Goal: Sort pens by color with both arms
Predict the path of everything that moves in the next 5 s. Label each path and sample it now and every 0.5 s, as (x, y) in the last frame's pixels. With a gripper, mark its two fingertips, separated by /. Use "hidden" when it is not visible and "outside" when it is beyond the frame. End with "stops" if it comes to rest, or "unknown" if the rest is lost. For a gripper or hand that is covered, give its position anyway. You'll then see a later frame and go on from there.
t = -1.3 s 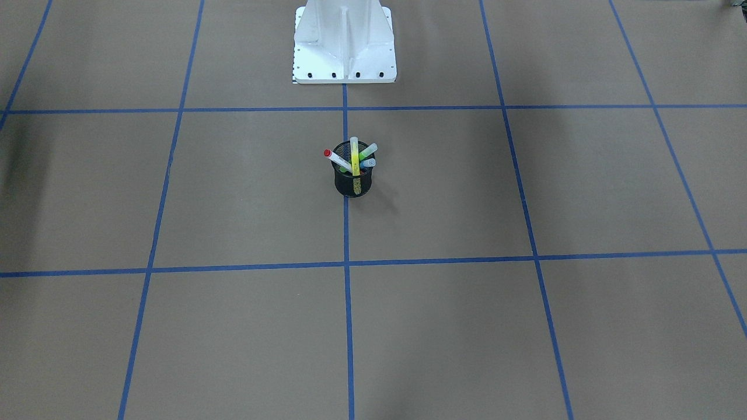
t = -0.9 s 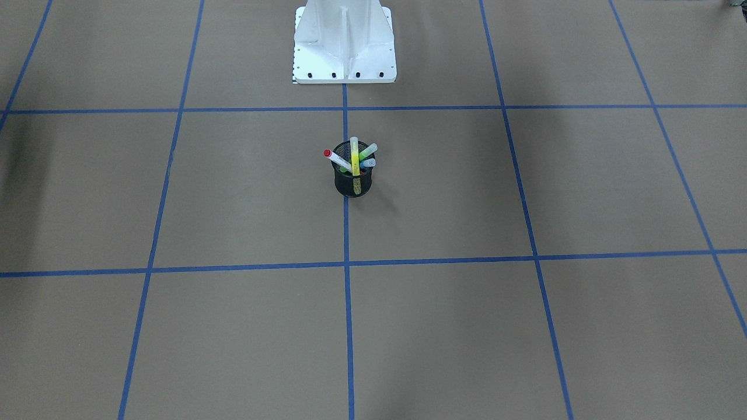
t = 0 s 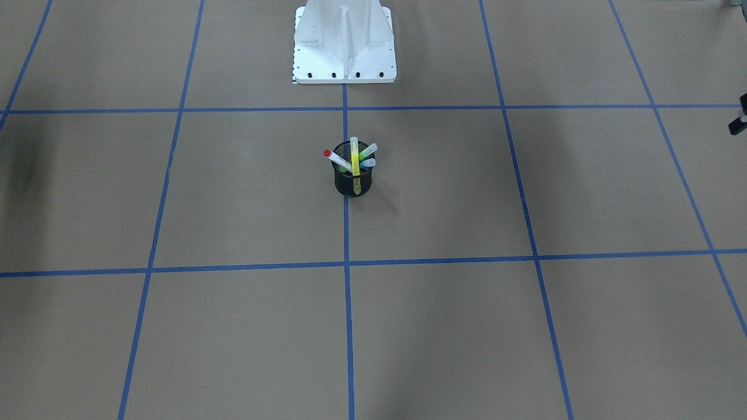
robot's left gripper: outside/(734, 130) (660, 169)/(612, 151) (618, 156)/(573, 136) (645, 153)/(600, 134) (668, 151)/(623, 132) (692, 139)/(647, 121) (710, 136)/(663, 119) (716, 135)/(668, 119) stops
robot's right gripper: outside outside outside (169, 210)/(119, 219) (244, 197)/(196, 197) (297, 184)/(250, 173) (328, 168)/(284, 149) (347, 164)/(305, 139) (386, 173)/(345, 145) (389, 158)/(345, 137) (394, 159)/(351, 140)

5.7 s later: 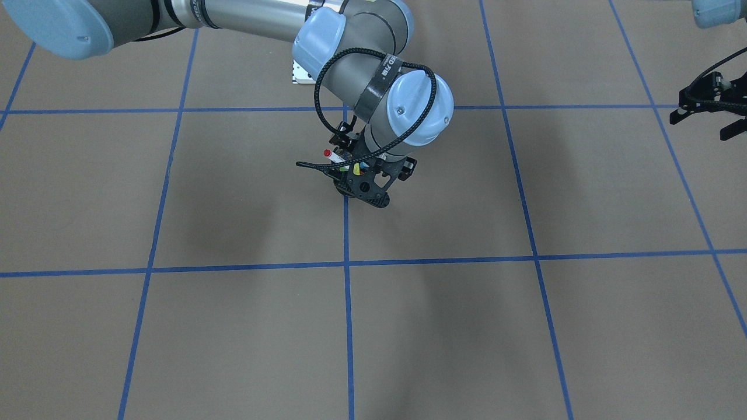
robot's right gripper: (383, 171)/(344, 151) (387, 170)/(350, 149) (389, 181)/(354, 160) (389, 176)/(357, 155) stops

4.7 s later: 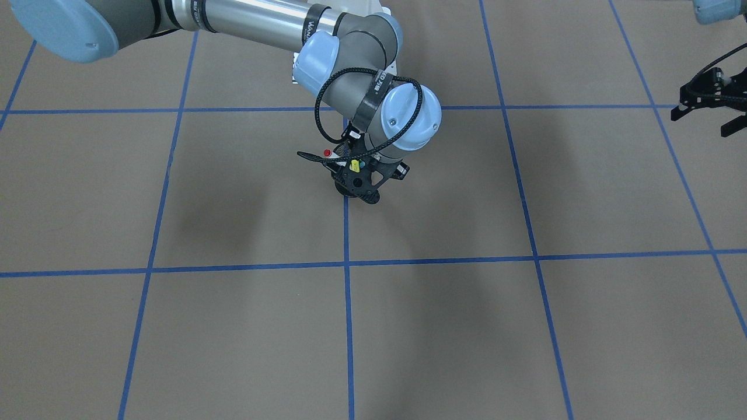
blue marker: (357, 167) (357, 166) (357, 165) (356, 165) (356, 164) (355, 160) (355, 156) hidden hidden (297, 230) (283, 261)
robot's right gripper: (374, 167)/(360, 157) (374, 164)/(362, 156) (370, 164)/(361, 157) (367, 161)/(360, 156) (367, 158)/(360, 154) (364, 144)/(357, 139) (364, 146)/(356, 141) (359, 158)/(351, 154) (329, 187)/(320, 184) (295, 221)/(286, 220) (272, 262)/(262, 261)

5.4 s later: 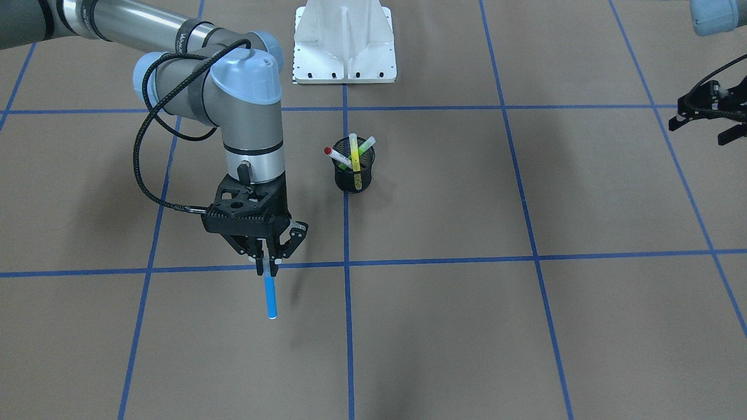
blue marker: (270, 288) (278, 280) (286, 272) (307, 266) (324, 264) (332, 265) stops
robot's left gripper: (717, 144)/(672, 130) (719, 152)/(674, 139) (719, 157)/(675, 144) (720, 160)/(675, 148) (710, 167)/(663, 156) (665, 172)/(618, 166) (569, 173)/(523, 168) (482, 170)/(436, 167) (415, 165)/(369, 160) (375, 167)/(328, 161) (363, 158)/(315, 151)
robot's right gripper: (277, 273)/(268, 272) (286, 265)/(277, 265) (289, 263)/(278, 263) (298, 259)/(277, 259) (301, 247)/(269, 248) (256, 252)/(224, 253) (197, 260)/(161, 261) (162, 263)/(122, 262) (136, 267)/(87, 265) (120, 270)/(71, 268) (124, 270)/(74, 269)

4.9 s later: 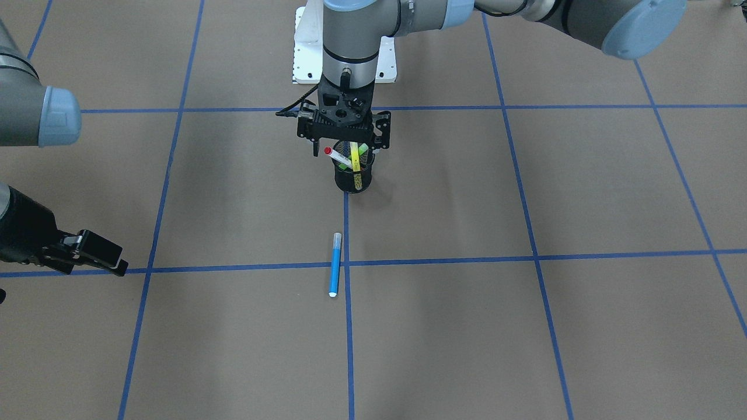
robot's left gripper: (366, 162)/(318, 155) (349, 148)/(304, 141) (344, 152)/(302, 147) (348, 158)/(308, 154) (346, 162)/(311, 159) (346, 161)/(316, 159) (346, 159)/(319, 156) (344, 159)/(323, 157) (340, 160)/(328, 159) (337, 159)/(329, 158) (330, 153)/(323, 152)

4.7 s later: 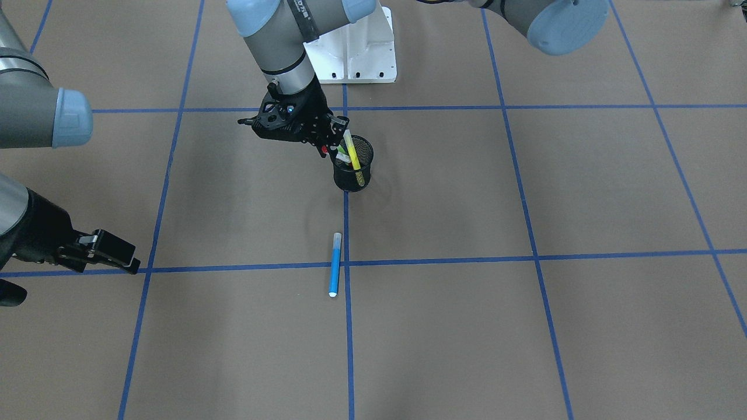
red and white marker: (343, 160) (345, 161) (346, 163) hidden hidden hidden hidden hidden (344, 259) stops
robot's left gripper: (334, 157)/(326, 156) (330, 148)/(322, 146) (337, 150)/(327, 149) (358, 223)/(348, 222) (380, 260)/(370, 260) (371, 252)/(361, 252) (362, 243)/(353, 243) (361, 240)/(351, 240) (364, 240)/(347, 240) (408, 235)/(387, 232) (480, 222)/(458, 218)
robot's right gripper: (136, 268)/(87, 267) (136, 268)/(87, 267) (138, 268)/(89, 267) (139, 266)/(89, 266) (140, 265)/(90, 265) (142, 264)/(93, 264) (143, 264)/(93, 264) (144, 264)/(94, 264) (149, 264)/(99, 263) (205, 256)/(158, 251) (266, 227)/(221, 218)

